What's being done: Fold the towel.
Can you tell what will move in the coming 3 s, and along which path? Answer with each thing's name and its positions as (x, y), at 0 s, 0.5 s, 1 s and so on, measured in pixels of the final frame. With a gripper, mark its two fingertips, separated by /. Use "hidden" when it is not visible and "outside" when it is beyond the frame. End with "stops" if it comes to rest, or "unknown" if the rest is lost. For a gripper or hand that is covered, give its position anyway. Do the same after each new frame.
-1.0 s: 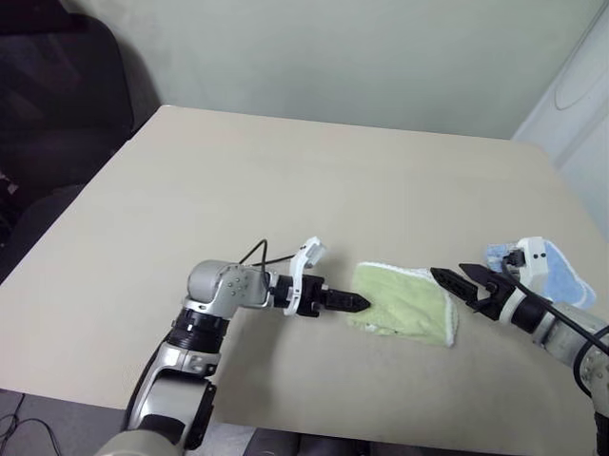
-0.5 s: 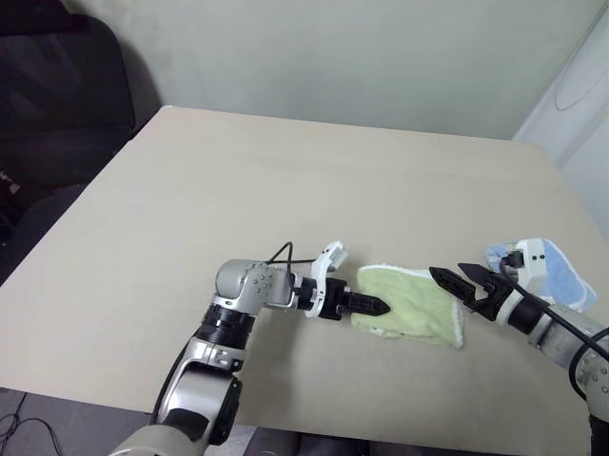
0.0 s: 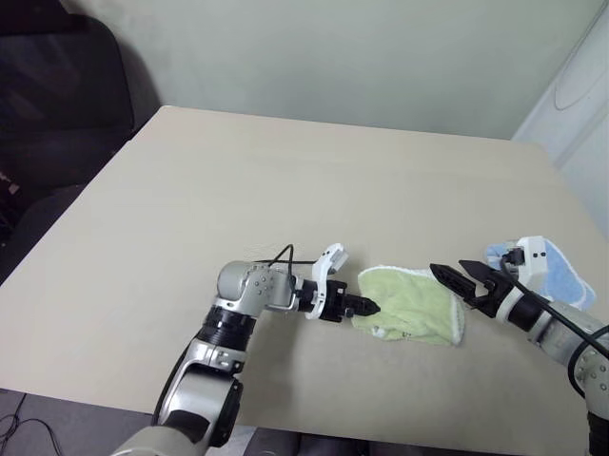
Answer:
green towel: (410, 304) (400, 283) (276, 190) (168, 191) (159, 217) (159, 217) (170, 214)
left gripper: (381, 309)/(379, 311) (372, 276)/(370, 278) (257, 188)/(255, 192) (161, 196)/(160, 200) (156, 237)/(157, 242) (150, 228)/(151, 242) (144, 221)/(182, 237)
right gripper: (429, 264)/(459, 260) (430, 262)/(460, 259) (442, 239)/(473, 237) (437, 241)/(466, 239) (425, 238)/(454, 236) (411, 244)/(438, 240) (429, 249)/(461, 234)

